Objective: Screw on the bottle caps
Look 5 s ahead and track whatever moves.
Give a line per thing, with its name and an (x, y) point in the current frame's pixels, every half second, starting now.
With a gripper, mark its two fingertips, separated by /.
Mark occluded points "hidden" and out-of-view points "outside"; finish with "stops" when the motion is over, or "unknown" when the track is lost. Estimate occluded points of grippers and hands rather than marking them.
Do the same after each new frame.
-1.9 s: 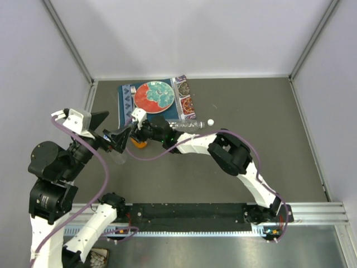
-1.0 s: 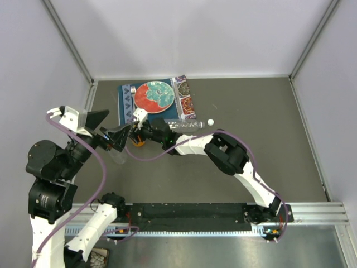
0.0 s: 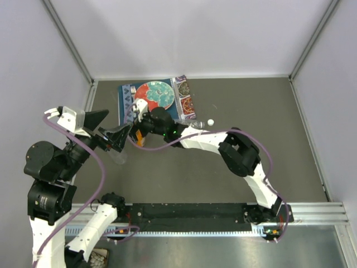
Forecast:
clear plastic bottle: (184, 126) (184, 126) (184, 126) (184, 126) (184, 126) (184, 126) (184, 126) (184, 126) (183, 127) (181, 131) (179, 134)
white cap with blue top: (210, 122) hidden (210, 122) (210, 122) (210, 122) (210, 122) (210, 122) (210, 122) (209, 119) (207, 109) (204, 100)
robot's left gripper: (109, 109)/(132, 120) (110, 111)/(133, 123) (151, 111)/(166, 125) (202, 93)/(214, 105) (204, 108)/(210, 115) (205, 113)/(211, 119) (205, 115)/(211, 120) (208, 118)/(210, 120) (209, 126)/(209, 126) (212, 90)/(212, 90) (206, 96)/(206, 96)
robot's right gripper: (124, 134)/(135, 120) (147, 116)/(160, 105) (210, 108)/(222, 109) (248, 97)/(259, 100) (245, 100)/(257, 103) (241, 104)/(252, 106) (241, 106)/(252, 107) (240, 106)/(251, 108) (239, 107)/(249, 108) (233, 110)/(247, 100) (201, 126)/(211, 104)

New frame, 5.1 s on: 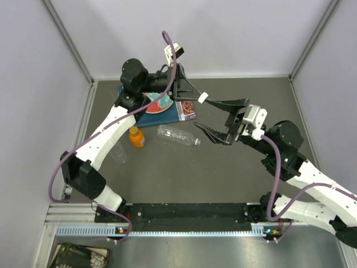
white cap with blue top: (203, 98) (200, 97) (198, 97) (196, 97) (195, 97) (201, 100) (229, 107) (229, 112) (229, 114) (227, 113) (226, 112)
robot's left gripper: (204, 97)/(204, 97) (199, 98)/(199, 98) (199, 98)/(199, 98) (198, 96)/(198, 96) (198, 96)/(198, 96) (193, 96)/(193, 93) (178, 98)/(185, 113) (179, 115)/(175, 133) (181, 123)/(174, 139) (176, 129)/(171, 142) (173, 135)/(170, 145)
robot's right gripper: (196, 121)/(206, 101) (196, 108)/(209, 91) (194, 103)/(203, 90) (194, 102)/(201, 93) (193, 101)/(198, 95) (199, 105)/(204, 98) (225, 111)/(230, 105) (226, 116)/(230, 109) (225, 118)/(229, 111) (224, 116)/(228, 110) (222, 115)/(226, 109)

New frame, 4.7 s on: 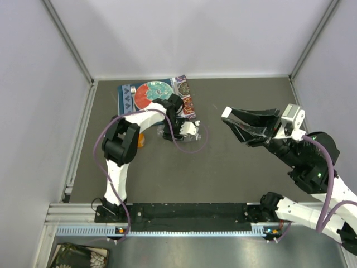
clear plastic bottle: (178, 134) (177, 135) (171, 133) (163, 147) (158, 154) (159, 151) (159, 153) (156, 152) (152, 148) (156, 137) (159, 135)
white cap with blue top: (226, 112) (225, 112) (229, 130) (209, 142) (196, 148) (193, 142) (190, 144) (187, 141) (182, 135) (182, 123) hidden
robot's left gripper: (175, 131)/(172, 141) (173, 132)/(172, 143) (165, 131)/(165, 148) (156, 146)/(156, 163) (155, 151)/(155, 167) (160, 147)/(160, 164) (161, 149)/(160, 165) (157, 153)/(156, 169) (153, 145)/(154, 161) (155, 131)/(160, 146) (155, 128)/(161, 143)
robot's right gripper: (223, 116)/(227, 110) (222, 116)/(226, 109) (225, 134)/(227, 128) (196, 154)/(197, 149) (196, 151)/(197, 146) (193, 145)/(194, 139) (192, 147)/(192, 141) (189, 151)/(189, 145) (182, 141)/(183, 136) (179, 127)/(182, 124) (180, 125)/(183, 123)

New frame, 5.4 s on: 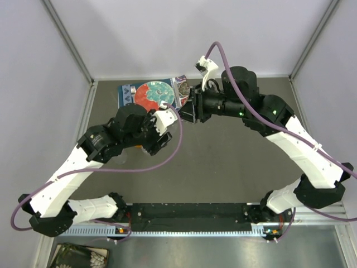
clear plastic bottle: (161, 132) (165, 126) (165, 126) (164, 128) (165, 140) (165, 137) (165, 137) (165, 137) (165, 136) (164, 135) (164, 132)
white cap with blue top: hidden (174, 98) (167, 99) (159, 102) (160, 113) (160, 112) (160, 112) (160, 112) (159, 110) (160, 107) (160, 104)
robot's left gripper: (159, 130)/(167, 144) (169, 126)/(178, 138) (169, 119)/(178, 131) (173, 127)/(177, 141) (176, 140)/(176, 156) (175, 136)/(176, 151) (175, 135)/(176, 151) (175, 135)/(176, 151) (174, 136)/(176, 151) (173, 133)/(176, 147) (173, 131)/(176, 145)
robot's right gripper: (174, 116)/(178, 114) (167, 113)/(176, 108) (169, 122)/(181, 110) (185, 130)/(188, 106) (173, 123)/(167, 95) (162, 123)/(154, 103) (163, 121)/(155, 106) (157, 118)/(153, 109) (157, 117)/(154, 111) (156, 112)/(155, 106) (157, 108)/(156, 103)

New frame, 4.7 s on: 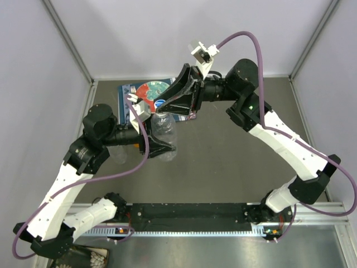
clear plastic bottle: (164, 133) (163, 130) (160, 124) (155, 118) (149, 110) (152, 120) (159, 143) (162, 150) (163, 150) (163, 148) (164, 145)
white cap with blue top: (160, 105) (159, 101) (157, 94) (151, 88) (141, 81) (144, 92) (153, 115) (157, 121) (158, 121) (158, 119) (157, 116)
robot's left gripper: (173, 131)/(176, 146) (171, 128)/(175, 142) (165, 122)/(173, 133) (157, 117)/(167, 126) (148, 108)/(161, 116) (169, 122)/(173, 136) (175, 149)/(170, 165) (176, 152)/(169, 168) (176, 152)/(170, 168) (177, 149)/(171, 165) (177, 146)/(173, 162)
robot's right gripper: (157, 110)/(155, 104) (156, 106)/(155, 101) (151, 98)/(153, 93) (145, 93)/(150, 88) (142, 105)/(154, 96) (174, 94)/(182, 83) (173, 125)/(164, 109) (161, 130)/(152, 117) (158, 128)/(152, 120) (157, 127)/(151, 120) (155, 129)/(150, 122)

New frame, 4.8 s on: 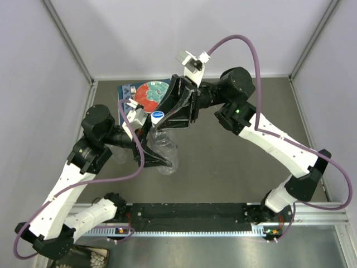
white cap with blue top: (157, 117) (158, 116) (157, 117) (148, 140) (187, 210) (214, 228) (219, 229) stops
robot's left gripper: (177, 146)/(172, 162) (177, 144)/(173, 160) (176, 143)/(173, 159) (175, 142)/(173, 159) (173, 136)/(174, 152) (161, 153)/(167, 163) (159, 151)/(166, 160) (161, 152)/(167, 161) (161, 149)/(168, 159) (162, 147)/(168, 157) (162, 146)/(168, 156)
robot's right gripper: (155, 129)/(150, 122) (157, 132)/(149, 121) (157, 131)/(150, 121) (158, 128)/(151, 118) (159, 118)/(158, 112) (183, 138)/(187, 134) (205, 186)/(209, 182) (222, 220)/(226, 217) (221, 222)/(224, 220) (219, 228)/(221, 226) (216, 217)/(216, 217)

